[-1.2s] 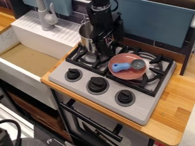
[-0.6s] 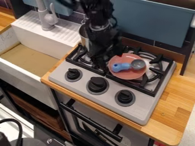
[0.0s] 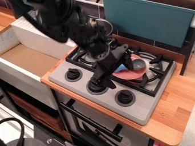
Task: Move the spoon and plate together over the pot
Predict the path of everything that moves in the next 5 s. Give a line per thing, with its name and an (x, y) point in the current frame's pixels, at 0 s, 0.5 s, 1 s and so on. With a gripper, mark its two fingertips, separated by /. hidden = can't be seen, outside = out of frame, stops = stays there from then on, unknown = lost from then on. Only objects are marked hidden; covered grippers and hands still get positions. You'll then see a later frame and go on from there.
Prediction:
pink plate: (127, 66) (127, 66) (127, 66) (127, 66) (127, 66) (127, 67) (128, 67) (127, 66) (126, 66) (125, 65) (123, 65)
blue-handled gray spoon: (129, 66) (129, 66) (129, 66) (129, 66) (129, 66) (129, 66) (129, 66) (129, 66) (129, 65) (128, 63) (127, 62)
black robot gripper: (132, 70)/(115, 88) (136, 67)/(120, 84) (134, 69)/(118, 86) (132, 72)/(116, 89) (130, 73)/(114, 89) (127, 76)/(117, 87) (124, 79)/(121, 83) (122, 77)/(120, 80) (120, 75)/(118, 78) (118, 73)/(116, 76) (115, 71)/(114, 75)

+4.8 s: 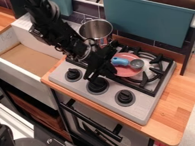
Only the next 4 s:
pink plate: (125, 65) (122, 65) (119, 65) (116, 65) (117, 68) (119, 67) (116, 58) (113, 50) (110, 42)
blue-handled gray spoon: (128, 63) (126, 62) (124, 61) (122, 61) (123, 64) (125, 62) (123, 54) (120, 45) (117, 37)
black robot gripper: (117, 72)/(115, 75) (113, 71)/(112, 75) (110, 71)/(108, 74) (107, 71)/(106, 74) (108, 73)/(106, 77) (109, 71)/(107, 75) (105, 62)/(104, 66) (102, 53)/(100, 58) (98, 45)/(96, 49)

